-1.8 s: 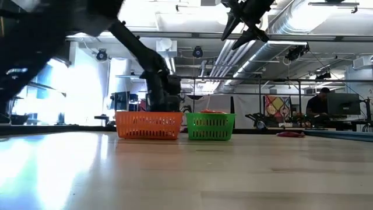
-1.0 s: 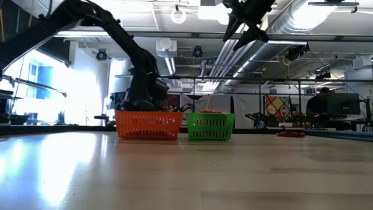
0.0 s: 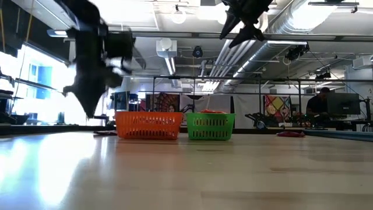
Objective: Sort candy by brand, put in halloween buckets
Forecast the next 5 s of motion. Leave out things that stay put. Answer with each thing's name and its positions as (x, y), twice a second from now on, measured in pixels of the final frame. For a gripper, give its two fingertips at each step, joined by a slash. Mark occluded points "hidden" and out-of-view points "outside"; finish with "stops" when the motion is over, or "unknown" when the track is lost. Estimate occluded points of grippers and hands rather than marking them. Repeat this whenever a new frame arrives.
purple Skittles packet: (108, 134) (108, 133) (107, 133) (106, 132) (105, 132) (105, 132) (105, 132) (104, 132) (102, 129) (110, 117) (127, 89)
robot's left gripper: (86, 122)/(86, 122) (111, 107)/(113, 106) (112, 127)/(119, 127) (110, 135)/(115, 135) (109, 127)/(109, 127) (110, 108)/(111, 108) (103, 128)/(109, 128) (102, 133)/(109, 133) (101, 136)/(101, 136) (111, 106)/(111, 106) (126, 73)/(126, 73)
robot's right gripper: (221, 39)/(229, 47) (220, 39)/(229, 47) (219, 42)/(228, 50) (217, 46)/(226, 53) (220, 47)/(229, 55) stops

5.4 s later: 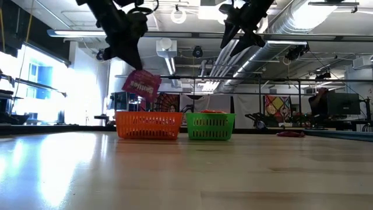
purple Skittles packet: (142, 85) (145, 110) (147, 125) stops
robot's left gripper: (141, 69)/(141, 69) (142, 77)/(144, 76) (143, 51)/(150, 43) (142, 35)/(147, 28) (141, 33)/(144, 23) (141, 27)/(144, 15) (142, 25)/(145, 12) (142, 25)/(145, 12) (143, 28)/(145, 17) (149, 20)/(152, 9) (149, 21)/(152, 10)
robot's right gripper: (222, 49)/(231, 56) (231, 39)/(239, 47) (262, 50)/(266, 63) outside outside outside outside outside outside outside outside

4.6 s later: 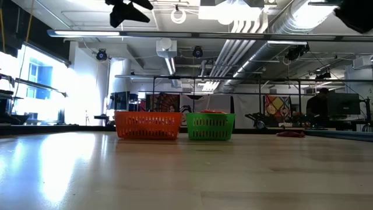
red and white candy pack: hidden hidden hidden hidden hidden (206, 87) (199, 104) (196, 109) stops
robot's right gripper: outside outside outside outside (355, 58)/(356, 59) (202, 64)/(202, 64) (192, 76)/(203, 86) (336, 64)/(348, 81) outside outside outside

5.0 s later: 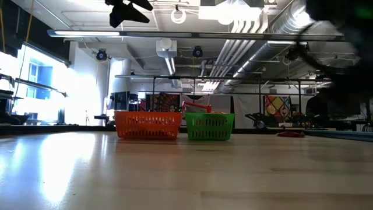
purple Skittles packet: hidden hidden (322, 149) (319, 145) (313, 133) (277, 92) (221, 100) (165, 109) (132, 114) stops
robot's left gripper: (149, 21)/(152, 10) (149, 21)/(152, 10) (148, 22)/(151, 11) (148, 22)/(151, 11) (148, 22)/(151, 11) (148, 23)/(151, 12) outside outside outside outside (141, 1)/outside
robot's right gripper: outside (260, 124)/(260, 124) (281, 101)/(291, 111) (295, 155)/(308, 156) (312, 170)/(316, 165) (250, 84)/(250, 84) (157, 69)/(158, 70) (150, 79)/(160, 87) (204, 70)/(216, 77) (280, 117)/(298, 118) (281, 130)/(293, 126)

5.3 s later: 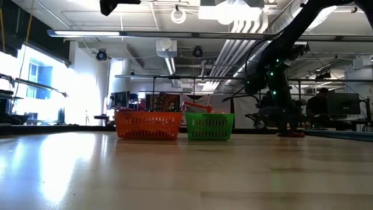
purple Skittles packet: (290, 134) (294, 132) (238, 84) (209, 95) (179, 107) (150, 118) stops
purple Skittles packet: hidden hidden hidden hidden hidden hidden hidden hidden hidden (302, 98) (171, 73)
robot's left gripper: (140, 3)/outside (140, 4)/outside (140, 6)/outside (140, 6)/outside (137, 12)/(139, 1) (136, 12)/(138, 2) (137, 12)/(139, 1) (139, 11)/outside (139, 11)/(141, 0) (138, 13)/(140, 2) (141, 31)/(141, 13)
robot's right gripper: (285, 136)/(295, 132) (294, 134)/(294, 133) (239, 86)/(239, 86) (167, 77)/(167, 77) (162, 72)/(169, 84) (209, 56)/(218, 74) outside outside outside (291, 76)/(291, 76) (183, 70)/(183, 70)

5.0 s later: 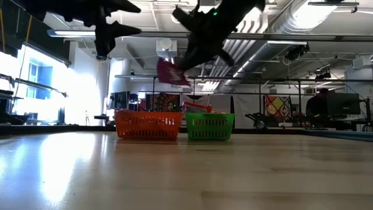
purple Skittles packet: (171, 73) (157, 89) (160, 107) (160, 111) stops
robot's left gripper: (141, 31)/(141, 13) (138, 14)/outside (130, 1)/outside (114, 15)/(111, 7) (109, 29)/(109, 29) (108, 28)/(108, 28) (108, 28)/(108, 28) (108, 28)/(108, 28) (100, 22)/(100, 22) (99, 40)/(99, 40) (99, 53)/(99, 53)
robot's right gripper: (183, 70)/(183, 70) (167, 81)/(168, 82) (165, 57)/(177, 69) (218, 5)/(225, 16) (275, 14)/(275, 14) (272, 15)/(272, 15) (282, 54)/(282, 54) (292, 85)/(292, 85) (296, 54)/(296, 54) stops

